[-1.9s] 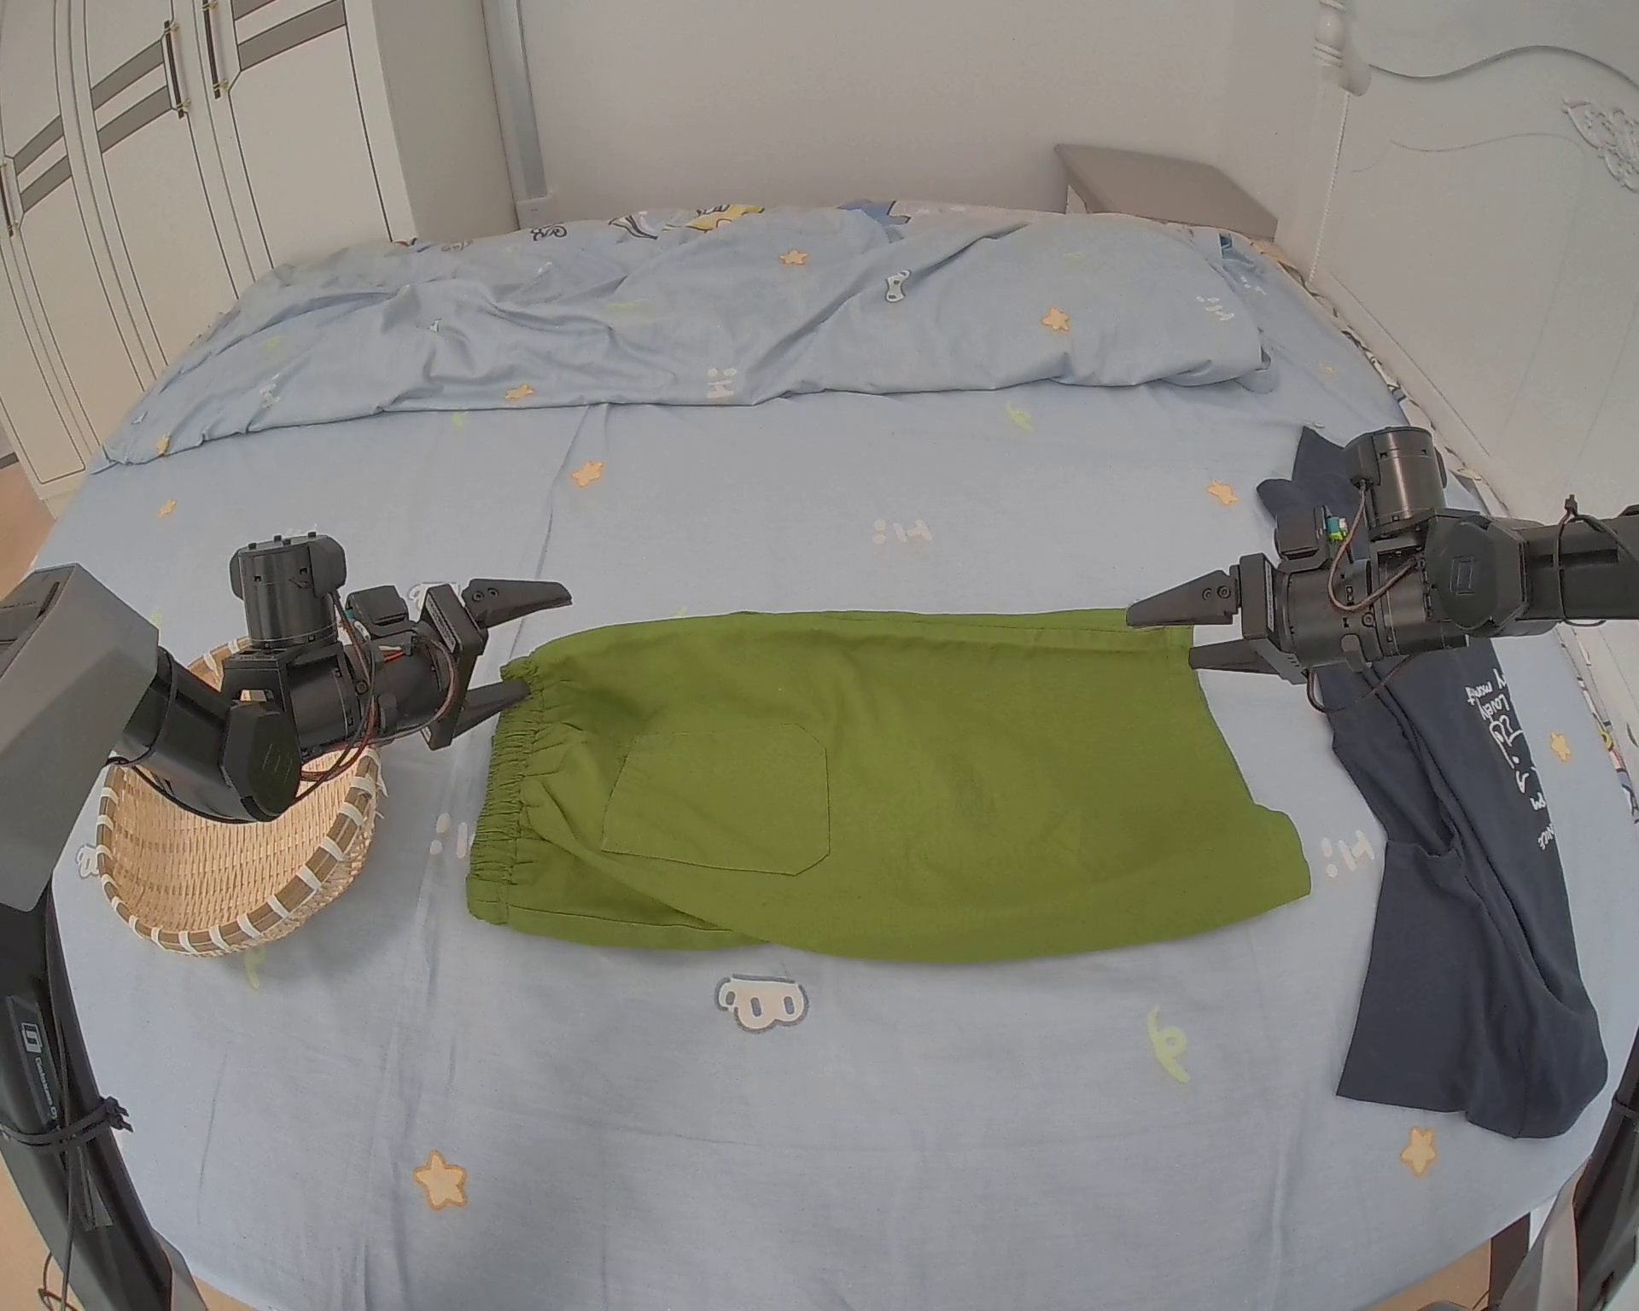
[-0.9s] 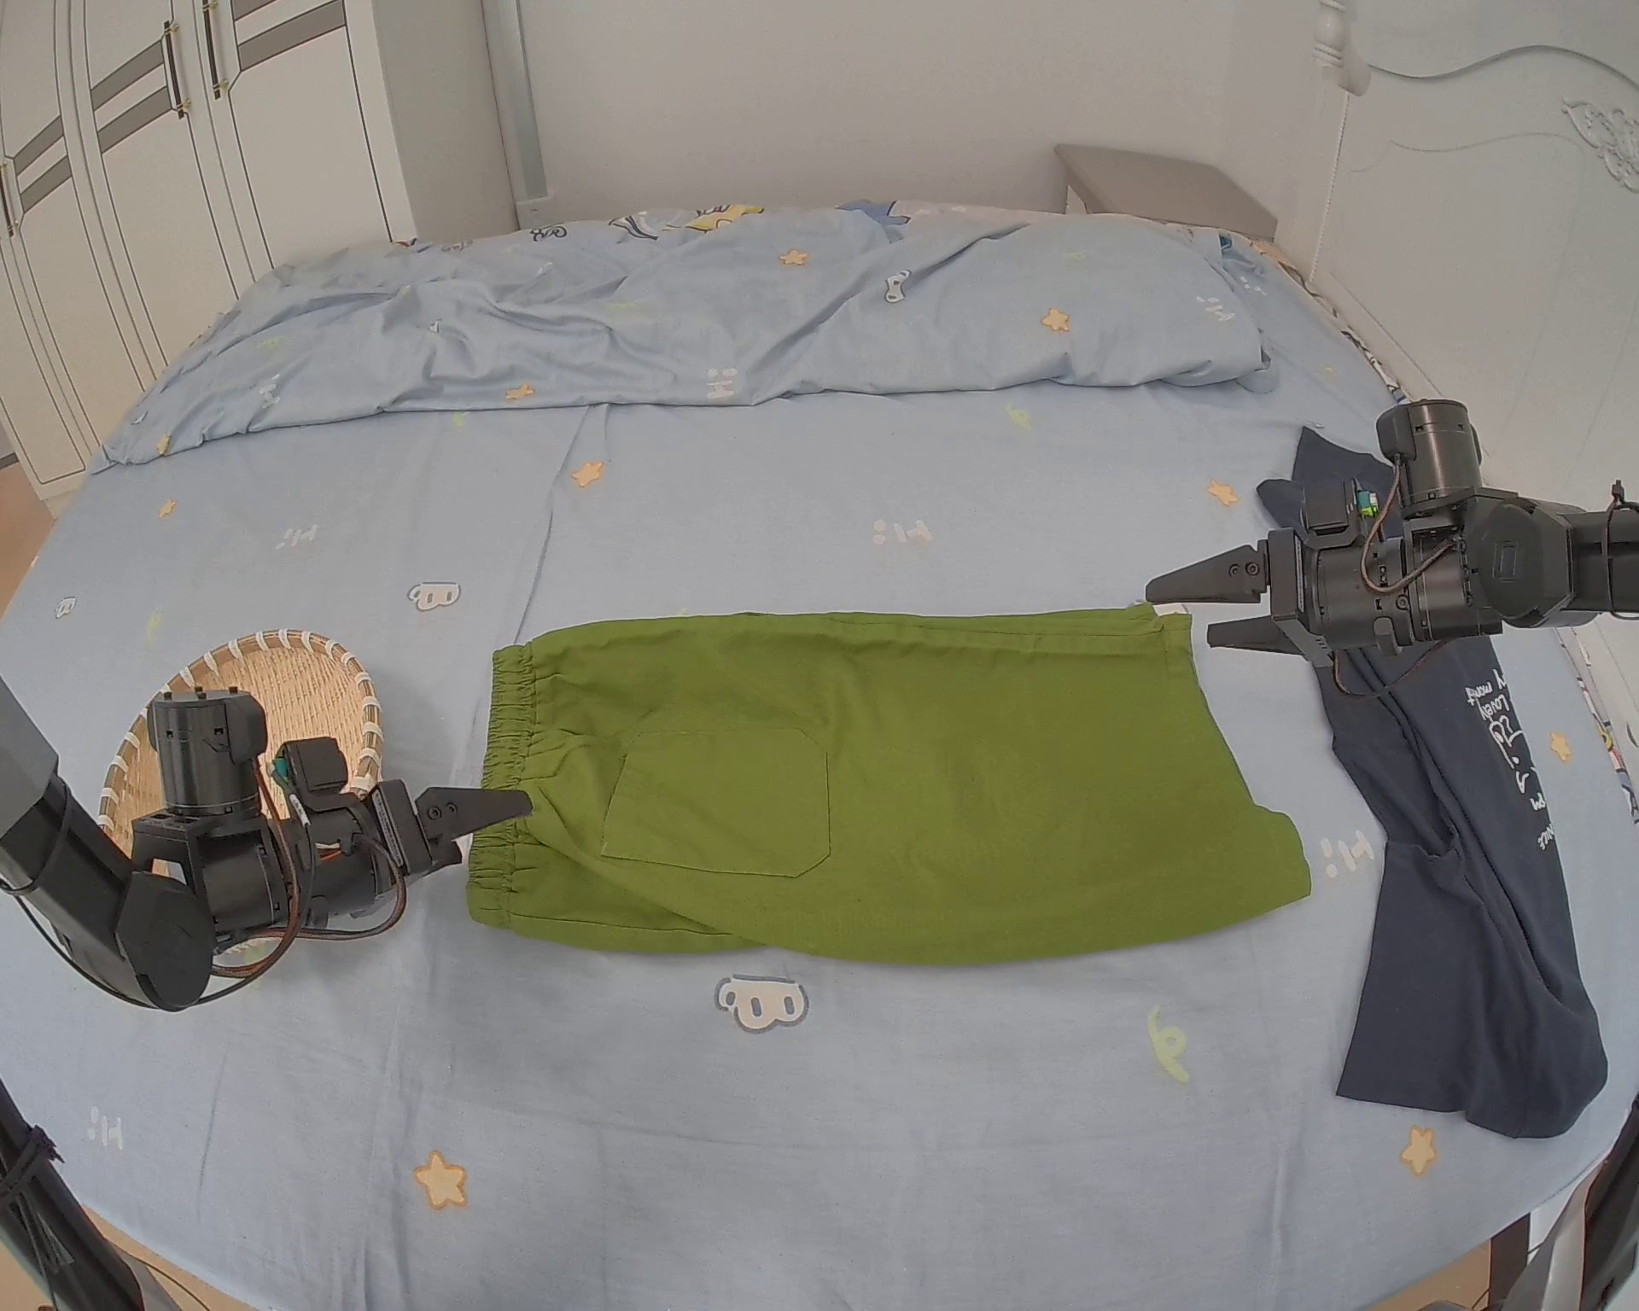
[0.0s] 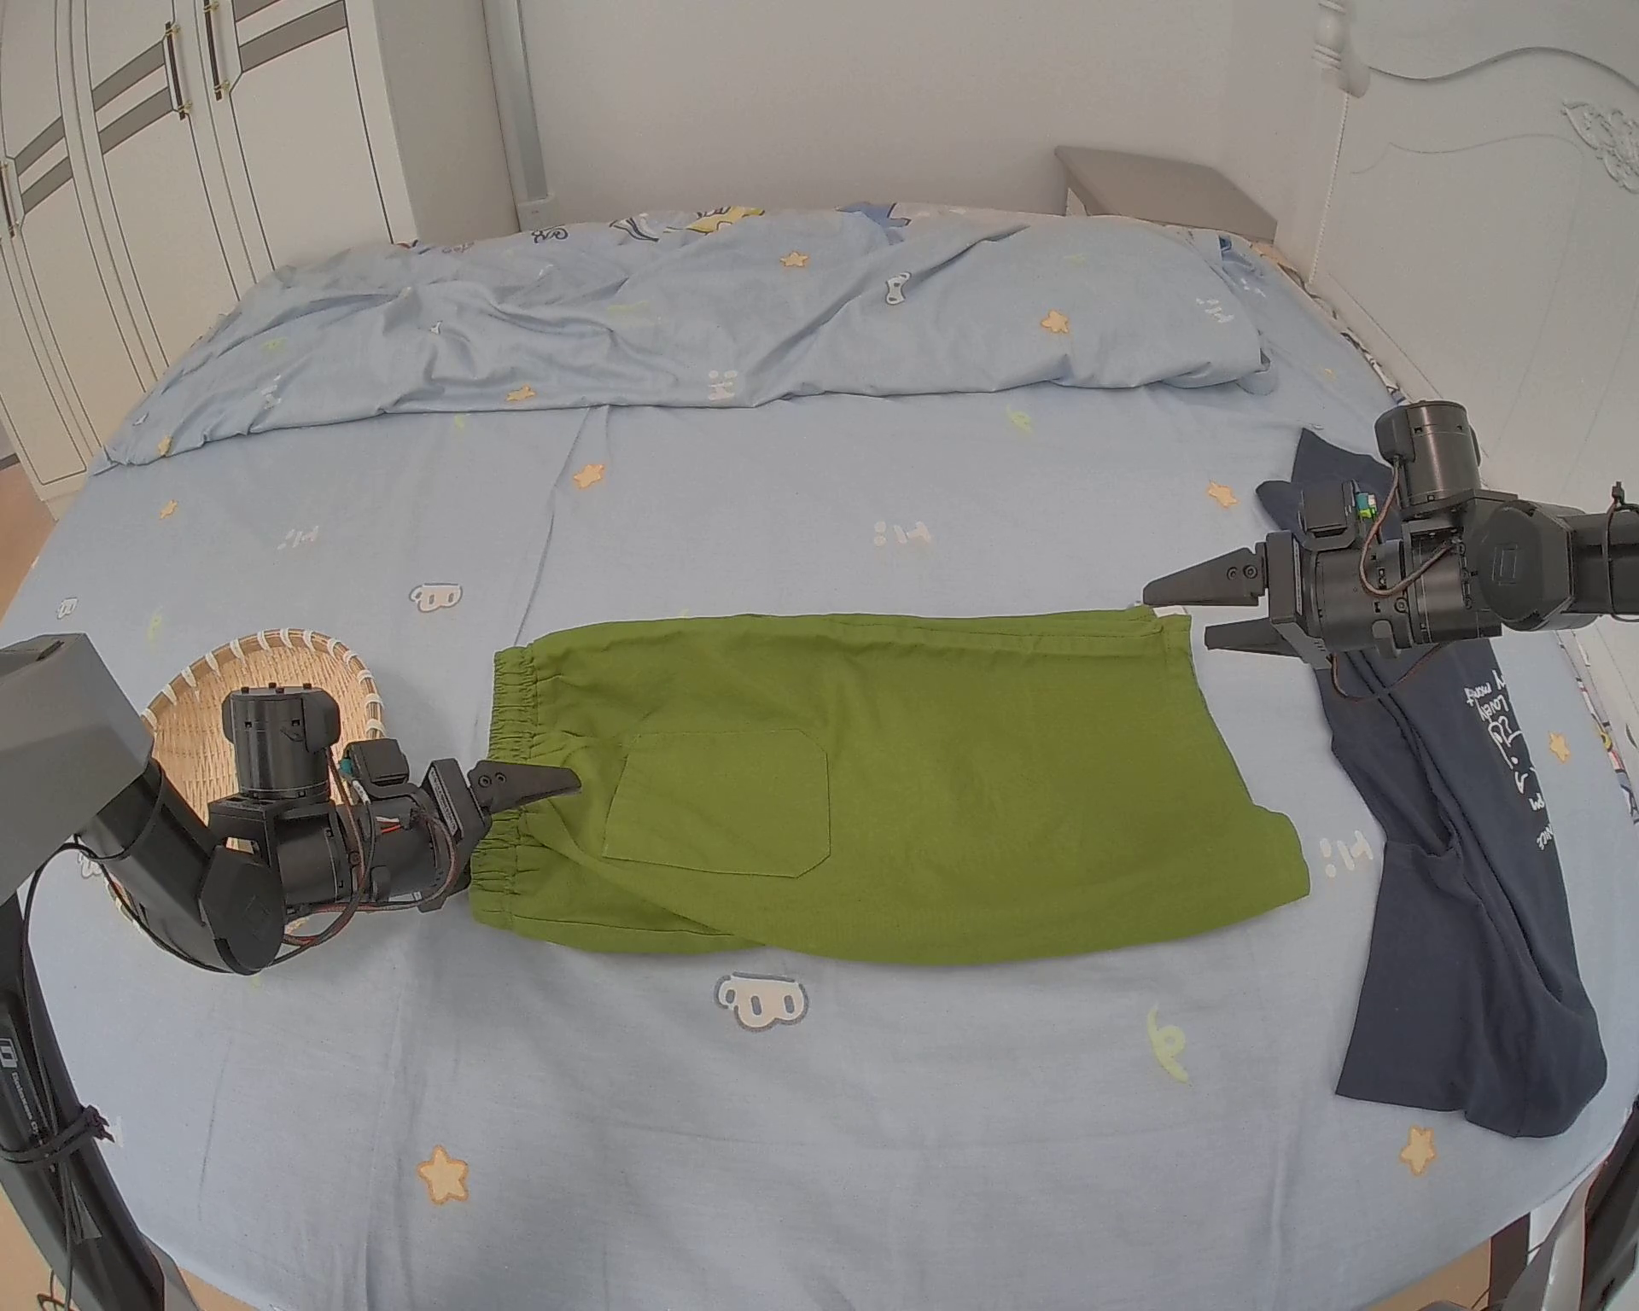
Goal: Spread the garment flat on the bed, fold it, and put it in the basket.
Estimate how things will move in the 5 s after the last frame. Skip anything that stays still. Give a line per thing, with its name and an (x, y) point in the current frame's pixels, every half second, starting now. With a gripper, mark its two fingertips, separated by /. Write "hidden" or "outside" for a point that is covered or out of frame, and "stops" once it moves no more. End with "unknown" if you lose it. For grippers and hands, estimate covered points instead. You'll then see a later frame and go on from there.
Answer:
green shorts: (876, 786) (872, 786) (858, 784) (853, 786) (853, 789) (854, 820) (856, 883) (851, 960) (827, 1075) (792, 1095) (731, 1087)
robot's left gripper: (517, 850)/(568, 781) (535, 819)/(540, 809) (503, 803)/(508, 789) (499, 796)/(505, 783) (500, 799)/(506, 785) (499, 798)/(506, 784) (490, 846)/(497, 834) (428, 977)/(437, 969) (397, 1123)/(406, 1121) (380, 1118)/(389, 1116) (291, 1058)/(303, 1057)
robot's right gripper: (1141, 599)/(1200, 638) (1164, 633)/(1222, 673) (1233, 720)/(1288, 757) (1182, 803)/(1238, 834) (1147, 834)/(1198, 871) (1195, 830)/(1200, 835) (1231, 817)/(1234, 821) (1242, 1025)/(1246, 1028) (1239, 1133)/(1245, 1133) (1236, 1068)/(1278, 1065) (1281, 834)/(1320, 843)

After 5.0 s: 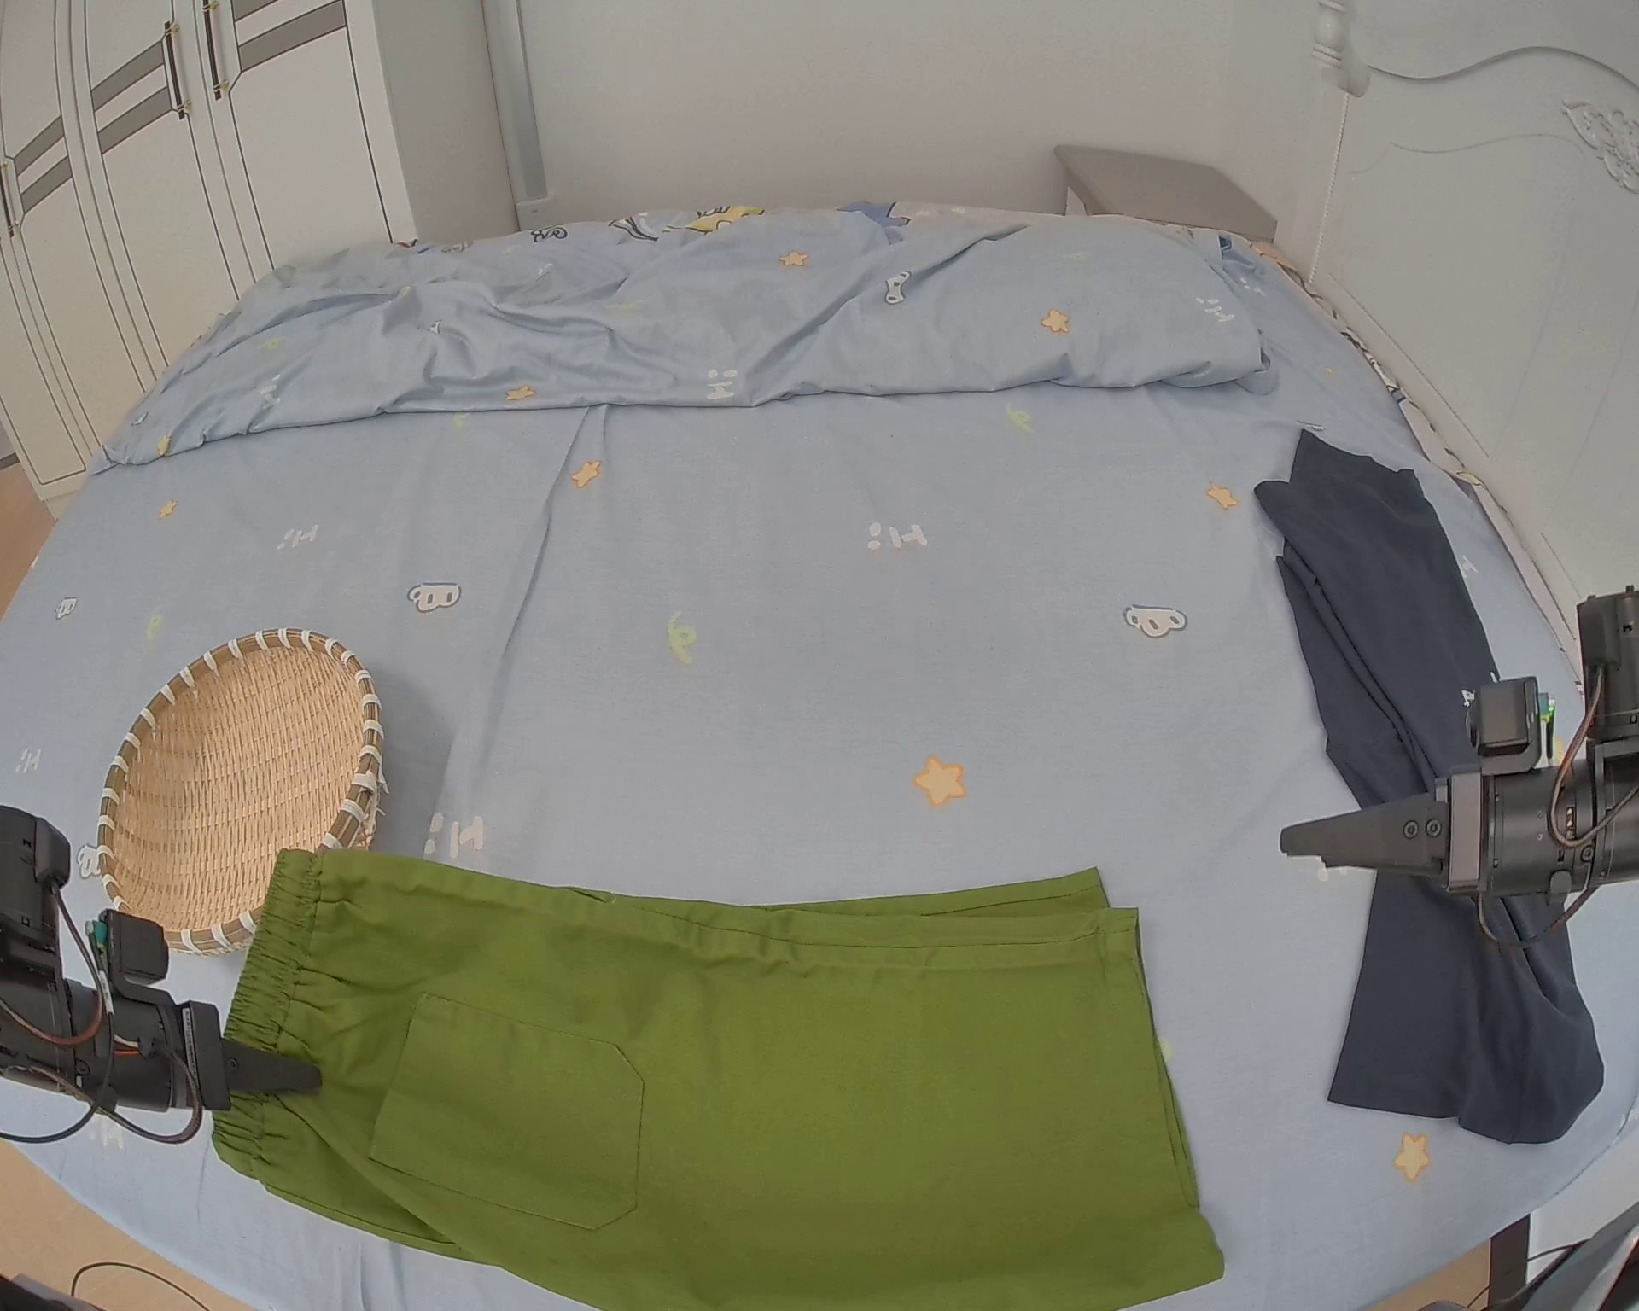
green shorts: (732, 1088) (709, 1070) (786, 1072) (863, 1074) (917, 1081) (935, 1093) (950, 1104) stops
robot's left gripper: (296, 1066)/(308, 1065) (307, 987)/(321, 991) (476, 967)/(496, 980) (725, 1036)/(755, 1053) (908, 1051)/(942, 1068) (1001, 1109)/(1034, 1127) (1032, 1052)/(1232, 1115) (792, 1055)/(955, 1066) (658, 1047)/(766, 1040) (758, 1123)/(857, 1118) (819, 1164)/(910, 1173)
robot's right gripper: (1280, 842)/(1319, 852) (1301, 815)/(1336, 821) (1311, 817)/(1343, 820) (1311, 819)/(1344, 822) (1300, 826)/(1338, 830) (1292, 831)/(1334, 836) (1290, 836)/(1332, 840) (1291, 835)/(1333, 838) (1286, 847)/(1327, 847) (1283, 861)/(1324, 855) (1278, 878)/(1319, 866)

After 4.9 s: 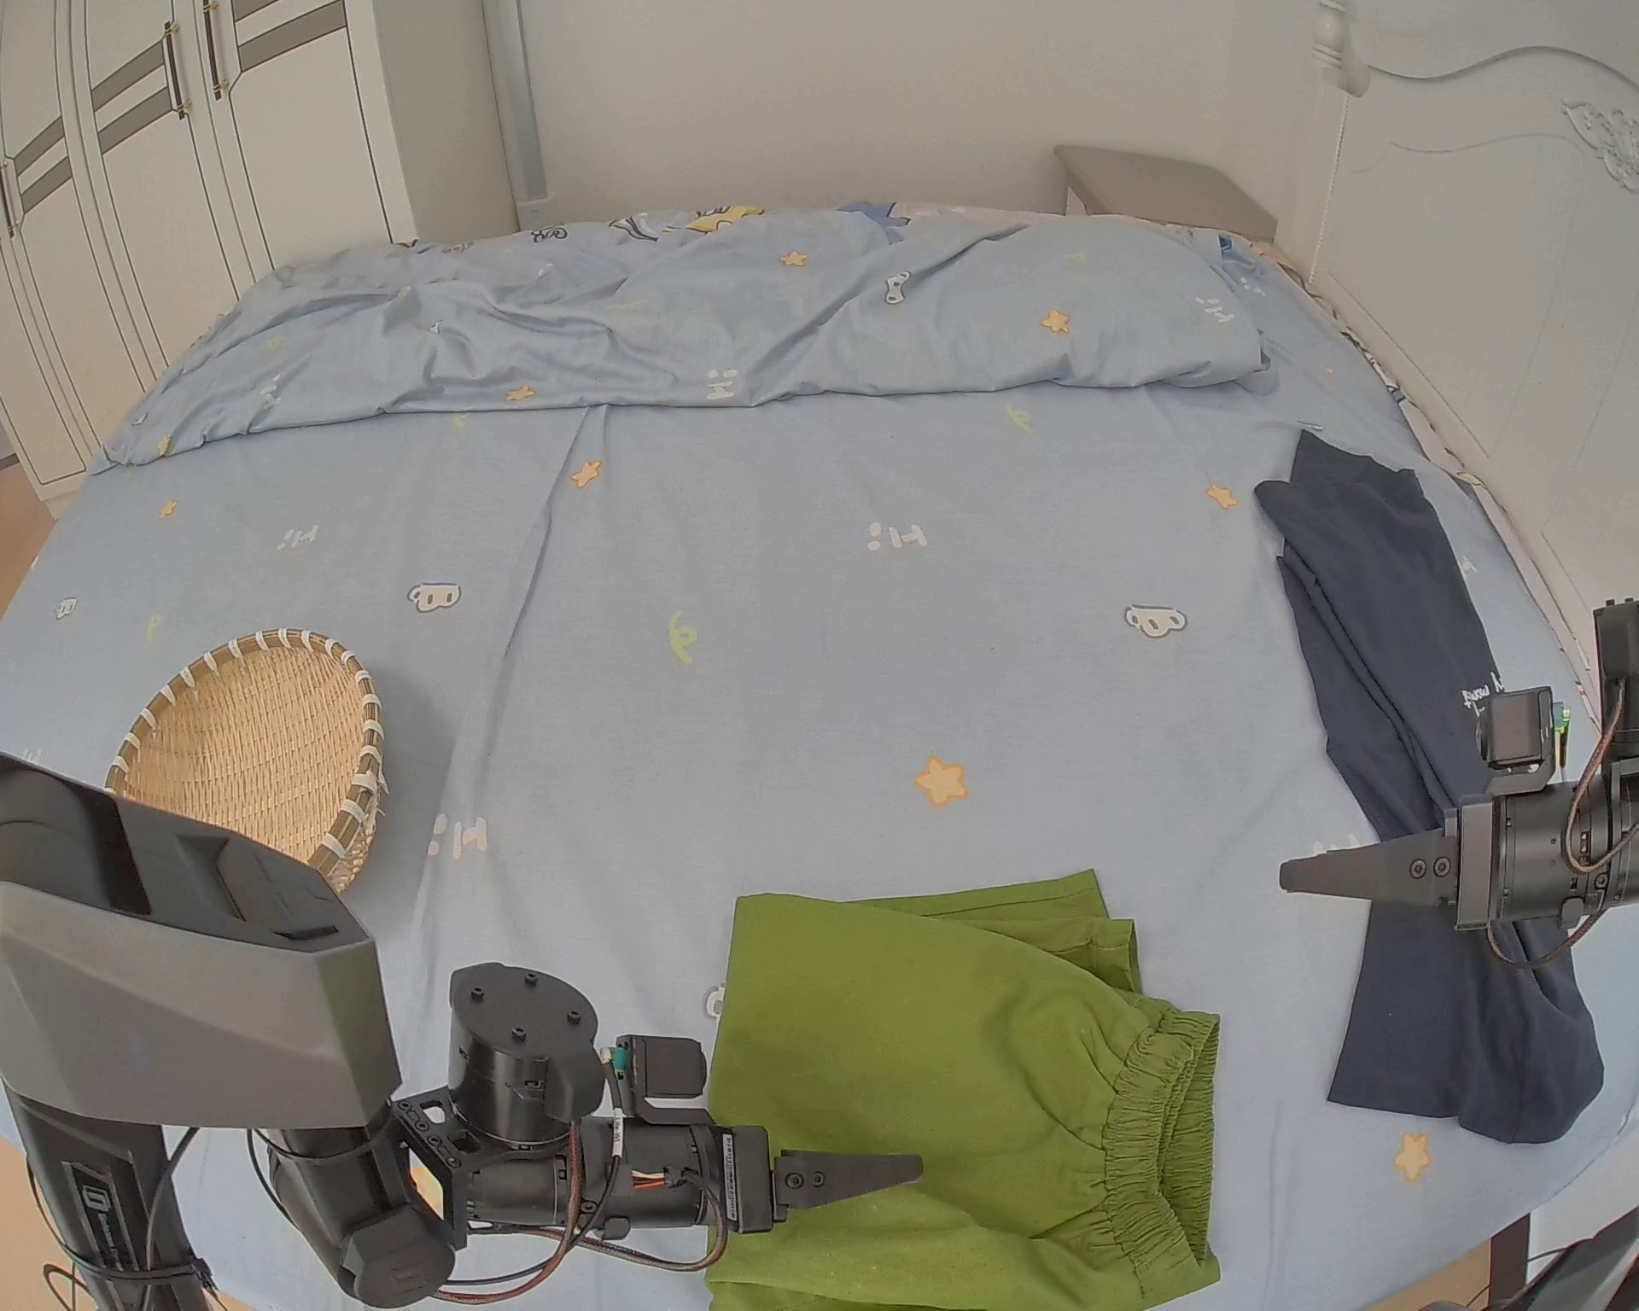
green shorts: (955, 1106) (960, 1109) (845, 1032) (730, 955) (719, 936) (709, 918) (699, 891) (575, 699) (465, 719) (424, 783) (428, 842)
robot's left gripper: (816, 1151)/(907, 1159) (847, 1171)/(858, 1170) (800, 1123)/(815, 1120) (658, 932)/(672, 928) (612, 849)/(626, 844) (639, 880)/(654, 878) (673, 866)/(690, 868) (545, 642)/(560, 642) (349, 580)/(360, 576) (334, 793)/(345, 788) (353, 865)/(386, 848)
robot's right gripper: (1278, 876)/(1320, 864) (1279, 874)/(1321, 861) (1305, 780)/(1340, 785) (1321, 685)/(1351, 711) (1324, 662)/(1354, 693) (1331, 654)/(1361, 687) (1335, 653)/(1363, 685) (1330, 657)/(1360, 689) stops

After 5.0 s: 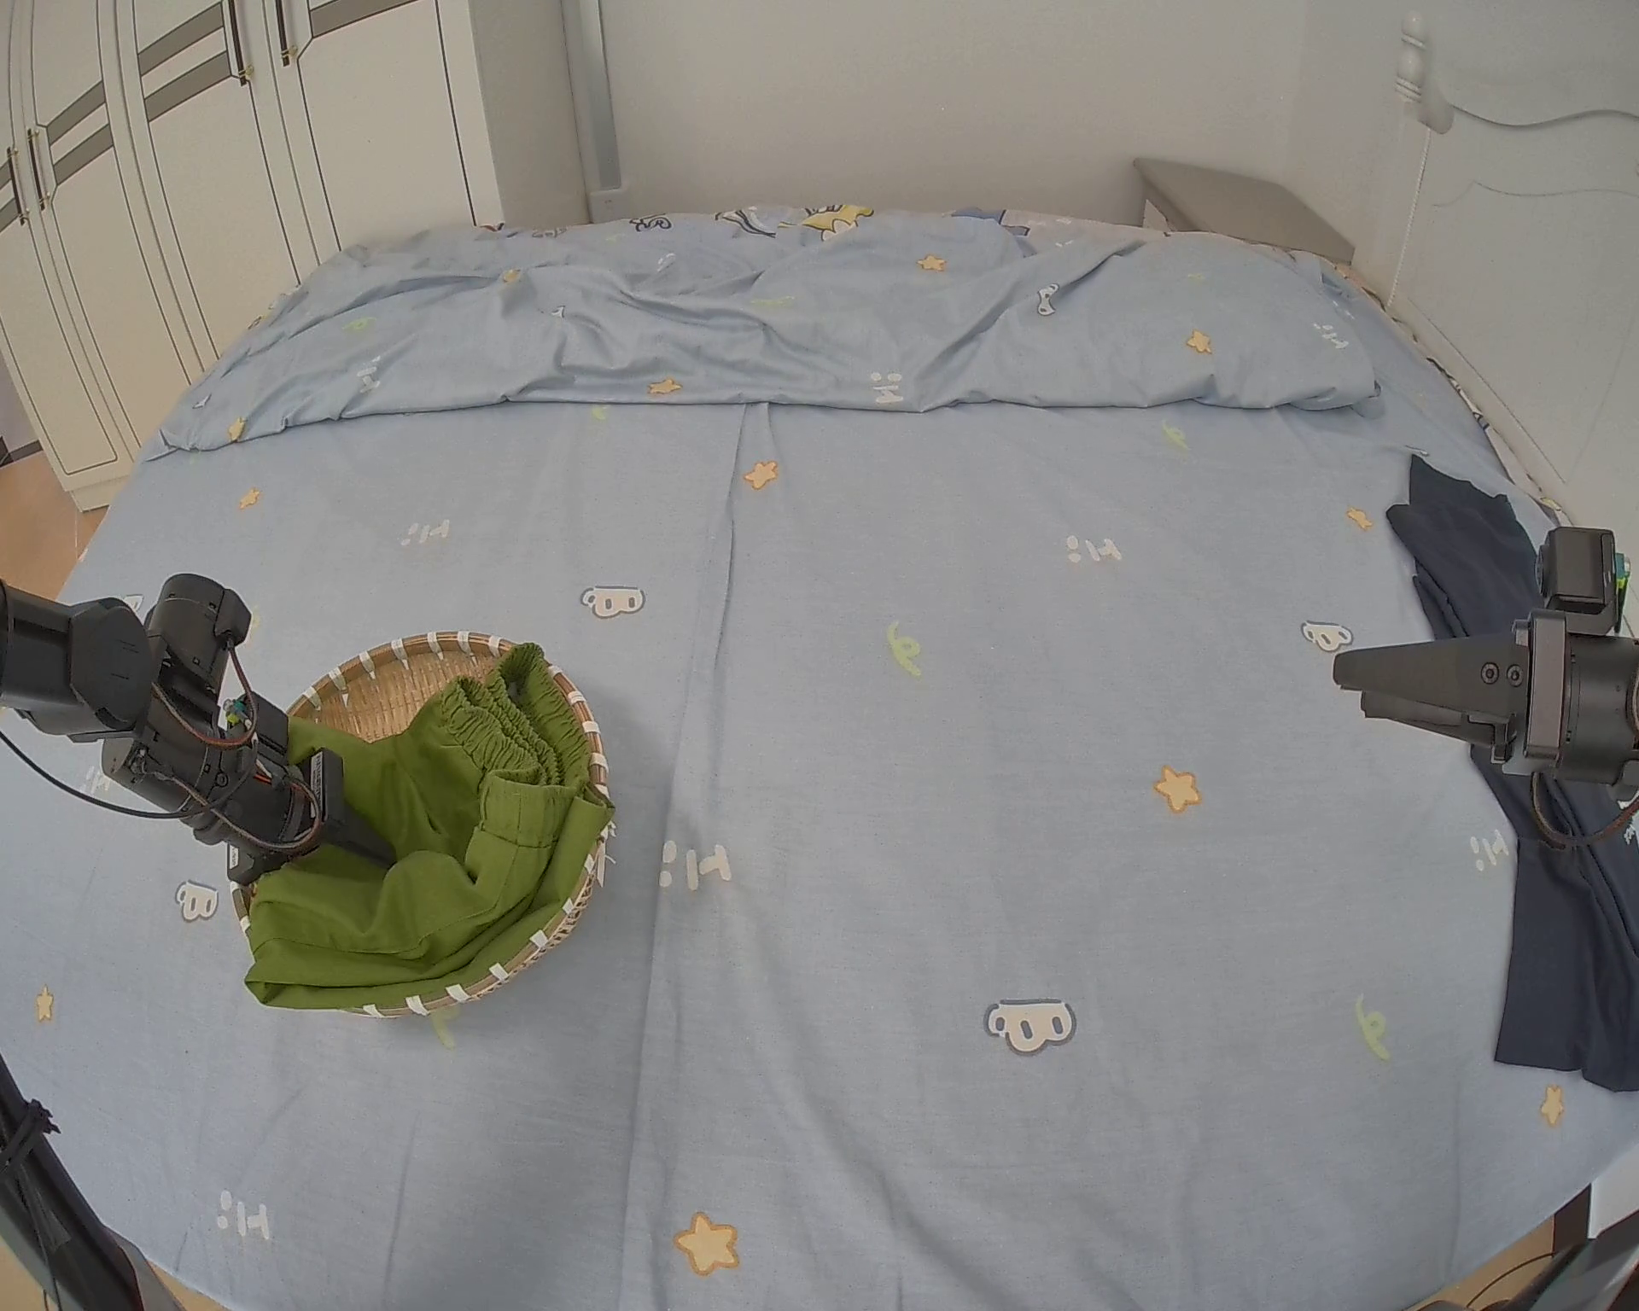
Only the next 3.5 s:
robot's left gripper: (353, 865)/(386, 848) (267, 839)/(363, 786) (126, 774)/(234, 729) outside/(76, 920) (45, 1088)/(121, 1133) (90, 1105)/(205, 1179) (86, 1108)/(190, 1164) (79, 1099)/(204, 1176)
robot's right gripper: (1333, 669)/(1358, 697) (1333, 667)/(1358, 695) (1378, 825)/(1408, 801) (1484, 1117)/(1520, 1012) (1488, 1213)/(1548, 1100) (1532, 1105)/(1604, 1033) (1537, 1093)/(1617, 1051) (1551, 1089)/(1634, 1032)

